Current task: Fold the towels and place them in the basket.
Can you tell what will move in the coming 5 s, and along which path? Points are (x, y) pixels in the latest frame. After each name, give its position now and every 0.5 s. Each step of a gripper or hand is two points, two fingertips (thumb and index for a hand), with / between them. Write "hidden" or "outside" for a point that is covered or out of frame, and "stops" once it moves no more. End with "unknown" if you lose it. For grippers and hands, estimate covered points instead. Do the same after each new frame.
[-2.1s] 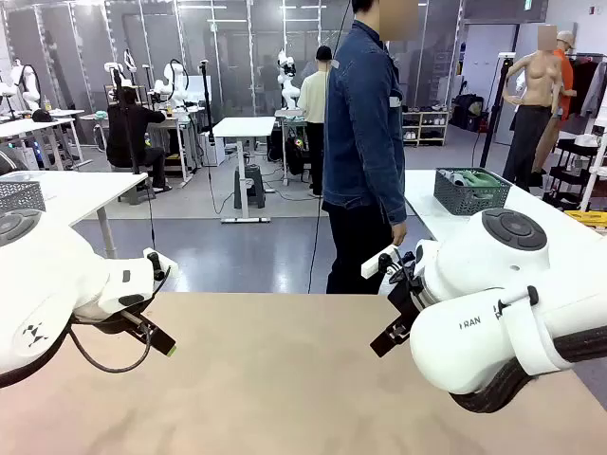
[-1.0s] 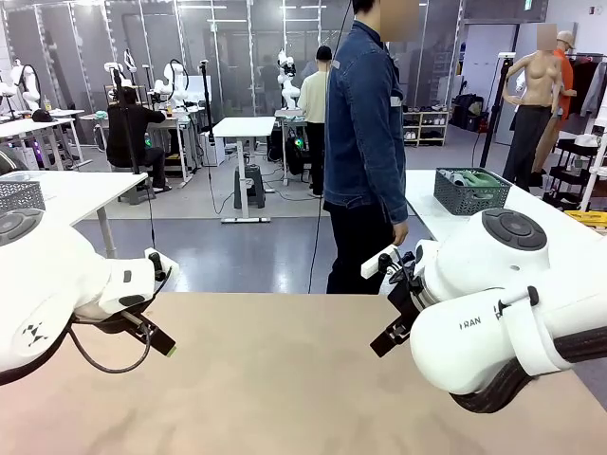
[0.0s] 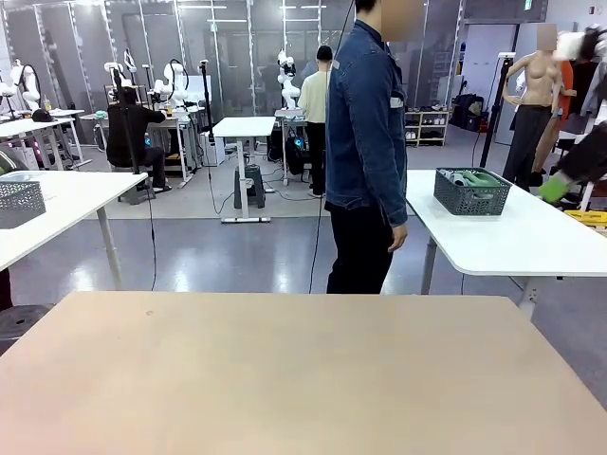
dark gray perforated basket: (471, 191) (471, 191) (471, 191) (469, 190) (458, 185) (472, 147) (479, 127) (476, 136) (469, 178) (487, 206) (524, 217)
green towel: (479, 182) (479, 182) (479, 182) (477, 181) (469, 177) (465, 155) (443, 166) (433, 178) hidden hidden hidden
blue-gray towel: (456, 181) (456, 181) (456, 181) hidden hidden hidden (466, 165) (465, 177) stops
light gray towel: (461, 181) (461, 181) (461, 181) hidden hidden hidden (443, 168) (446, 179) hidden hidden hidden
hand on the left: (396, 244)/(389, 251) (403, 241)/(395, 248) (434, 210)/(429, 216) (486, 179)/(490, 191) (471, 171)/(473, 184) (484, 134)/(486, 146) (490, 120)/(493, 129) (489, 129)/(493, 137) (484, 165)/(490, 176) (459, 200)/(463, 212) (423, 226)/(421, 236)
robot's right gripper: (583, 180)/(547, 193) outside outside stops

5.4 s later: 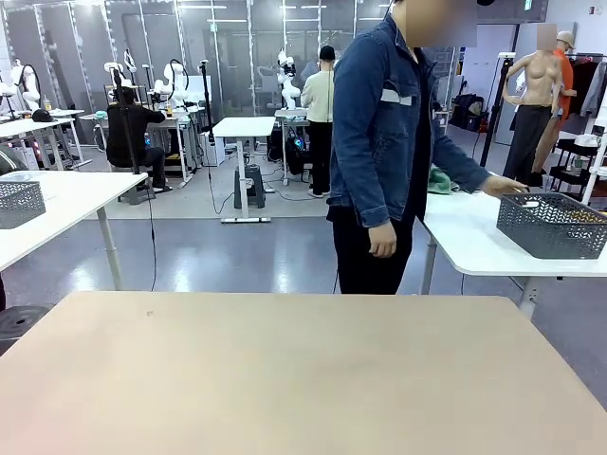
green towel: (432, 180) (432, 180) (432, 180) (436, 176) (437, 164) (371, 199) (314, 236) (304, 246) (290, 291) (274, 360) (266, 380)
hand on the left: (394, 246)/(388, 256) (402, 244)/(393, 254) (424, 240)/(413, 249) (408, 245)/(397, 254) (382, 232)/(376, 242) (362, 179)/(362, 196) (297, 206)/(304, 221) (251, 206)/(252, 218) (226, 240)/(226, 252) (215, 297)/(217, 311) (224, 306)/(225, 320)
hand on the right: (507, 194)/(527, 189) (438, 192)/(447, 188) (434, 166)/(443, 164) (435, 160)/(442, 158) (439, 122)/(447, 121) (364, 137)/(368, 145) (319, 185)/(316, 195) (332, 215)/(334, 226) (337, 255)/(338, 266) (336, 302)/(335, 312) (350, 301)/(351, 311)

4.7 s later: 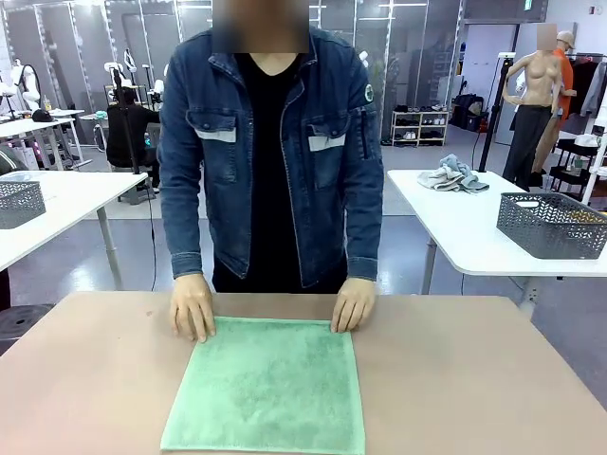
blue-gray towel: (464, 176) (464, 176) (464, 176) (464, 176) (464, 176) (464, 176) (464, 176) (465, 153) (467, 123) (433, 164) (424, 175)
hand on the left: (211, 320)/(213, 335) (235, 297)/(235, 310) (273, 274)/(270, 285) (348, 248)/(347, 263) (390, 239)/(384, 248) (412, 252)/(402, 261) (427, 260)/(415, 270) outside outside (443, 145)/(441, 158) (449, 166)/(445, 177)
hand on the right: (336, 320)/(334, 331) (364, 286)/(368, 294) (389, 249)/(400, 256) (376, 220)/(385, 226) outside (414, 161)/(418, 164) (435, 155)/(442, 159) (447, 128)/(456, 127) (455, 96)/(466, 90) (435, 128)/(444, 129) (428, 141)/(435, 143)
robot's left gripper: outside outside outside outside outside (38, 284)/(58, 224) (41, 304)/(63, 246) (48, 313)/(71, 255) (114, 385)/(137, 332) (150, 409)/(169, 360) (161, 418)/(175, 371)
robot's right gripper: outside outside outside outside (539, 206)/(540, 260) (464, 271)/(472, 330) (458, 280)/(463, 337) (451, 287)/(458, 344) (399, 340)/(404, 393) (367, 367)/(369, 419) (354, 383)/(355, 434)

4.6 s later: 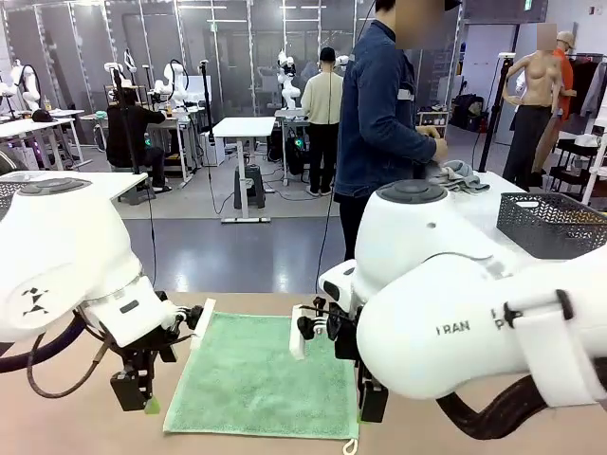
blue-gray towel: (427, 173) (424, 175) (454, 164) (484, 164) (480, 190) (464, 207) (455, 207) (454, 205) (453, 204) (453, 203) hidden
hand on the left: (443, 145)/(441, 158) (451, 172)/(446, 182) (484, 138)/(486, 150) (499, 135)/(501, 148) (477, 177)/(473, 189) (452, 205)/(443, 215) (435, 209)/(426, 217) (455, 198)/(448, 209) (472, 194)/(465, 206) (480, 198)/(474, 209) (482, 201)/(477, 211)
hand on the right: (432, 135)/(439, 136) (427, 142)/(433, 145) (456, 124)/(462, 123) (466, 126)/(473, 124) outside outside outside outside outside outside outside
robot's left gripper: (153, 410)/(171, 361) (161, 424)/(176, 377) (157, 445)/(173, 398) outside/(174, 412) outside/(172, 416) outside/(174, 427) (170, 452)/(176, 430) (176, 439)/(176, 438) (179, 426)/(179, 424) (169, 402)/(169, 401) (171, 370)/(171, 368)
robot's right gripper: (363, 370)/(364, 423) (353, 387)/(355, 438) (349, 399)/(351, 449) (347, 406)/outside (347, 411)/outside (349, 421)/outside (347, 425)/outside (347, 433)/(347, 439) (347, 432)/(347, 435) (345, 402)/(345, 405) (338, 350)/(338, 353)

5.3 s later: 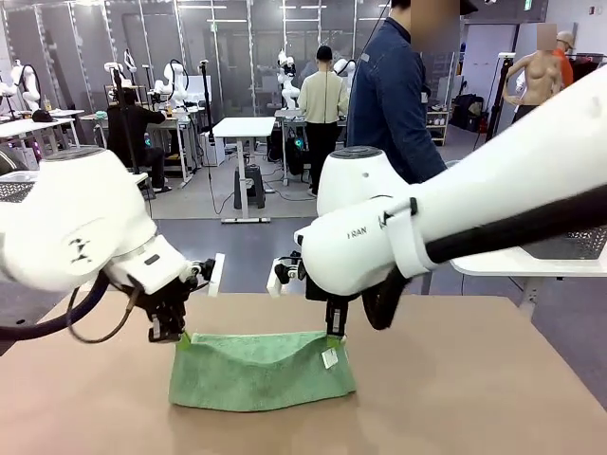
blue-gray towel: hidden hidden hidden hidden (465, 210) hidden hidden hidden hidden (480, 239) (480, 239)
hand on the left: outside outside outside outside (451, 218)/(444, 228) outside outside outside outside (478, 244)/(473, 250) outside
robot's left gripper: (184, 344)/(185, 342) (194, 332)/(194, 331) (193, 334)/(195, 321) (191, 335)/(192, 318) (177, 332)/(178, 303) (146, 348)/(135, 318) (147, 354)/(135, 324) (146, 347)/(134, 318) (95, 312)/(84, 286) (83, 305)/(72, 281) (85, 308)/(74, 284)
robot's right gripper: (333, 342)/(333, 344) (333, 331)/(333, 332) (332, 330)/(330, 341) (335, 314)/(333, 337) (350, 304)/(340, 330) (363, 334)/(332, 354) (363, 335)/(331, 355) (364, 342)/(331, 359) (360, 351)/(322, 357) (359, 357)/(319, 360) (358, 363)/(318, 365)

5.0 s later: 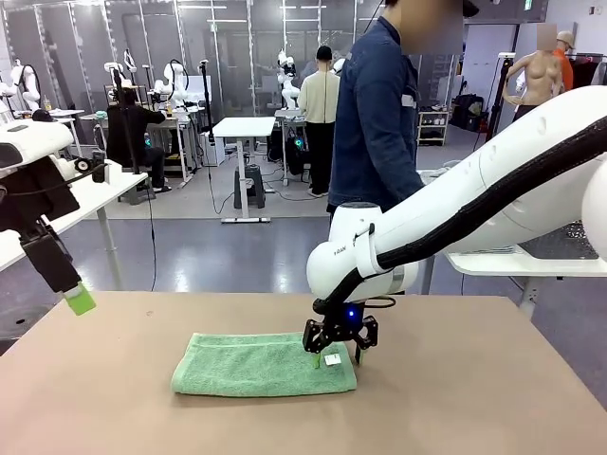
green towel: (265, 366) (267, 365) (273, 365) (293, 366) (301, 367) (300, 366) (298, 366) stops
robot's right gripper: (358, 363)/(318, 365) (350, 364)/(320, 366) (335, 364)/(327, 364) (343, 364)/(340, 364) (371, 321)/(368, 322) (309, 330)/(306, 331) (299, 339)/(283, 344) (304, 328)/(263, 339) (303, 325)/(260, 335) stops

